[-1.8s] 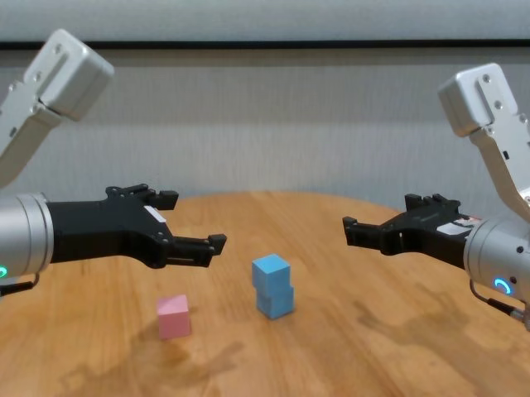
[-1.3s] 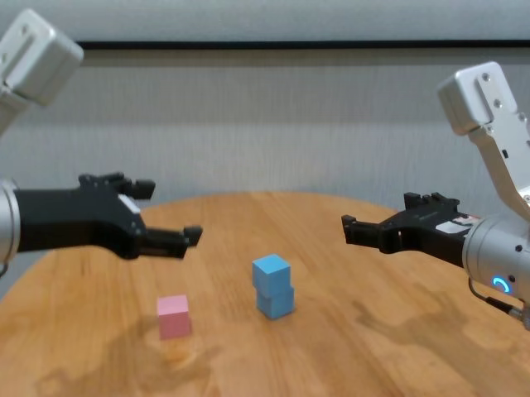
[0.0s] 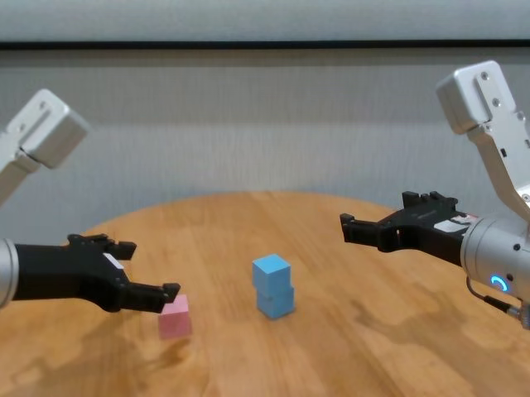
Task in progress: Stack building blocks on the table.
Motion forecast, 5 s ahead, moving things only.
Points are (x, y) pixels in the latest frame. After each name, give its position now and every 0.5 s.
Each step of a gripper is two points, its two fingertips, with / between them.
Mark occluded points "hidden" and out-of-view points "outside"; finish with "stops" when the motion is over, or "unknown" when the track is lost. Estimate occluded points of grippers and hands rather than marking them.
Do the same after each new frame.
pink block: (174, 317) (174, 317) (174, 317) (174, 317) (174, 317) (174, 317) (174, 312) (174, 305) (175, 297) (186, 271) (215, 228)
robot's left gripper: (140, 244)/(179, 283) (154, 266)/(191, 306) (159, 277)/(195, 317) (158, 279)/(195, 318) (158, 281)/(195, 318) (159, 280)/(195, 315) (163, 284)/(193, 313) (165, 287)/(185, 306) (167, 274)/(183, 289) (177, 245)/(192, 260) (208, 205)/(224, 221)

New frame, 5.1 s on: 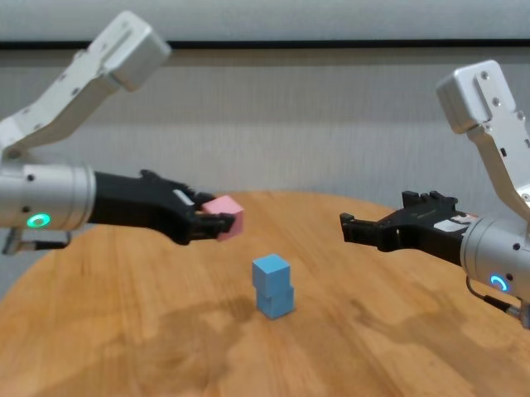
pink block: (223, 218) (261, 230) (267, 236) (279, 237) (277, 245) (278, 237) (275, 237) (273, 241) (274, 245) (278, 249) (278, 251)
robot's left gripper: (217, 201)/(233, 217) (249, 203)/(264, 219) (260, 209)/(275, 225) (268, 213)/(283, 229) (268, 216)/(284, 231) (266, 211)/(282, 225) (264, 212)/(281, 225) (262, 216)/(279, 229) (264, 220)/(281, 233) (264, 216)/(288, 236) (251, 190)/(288, 218)

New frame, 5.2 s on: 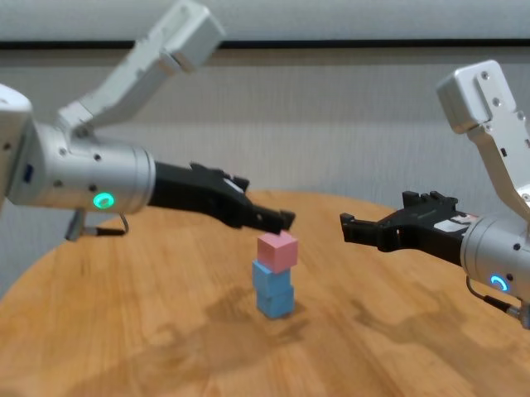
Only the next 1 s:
robot's left gripper: (239, 175)/(280, 206) (204, 157)/(247, 190) (192, 156)/(235, 190)

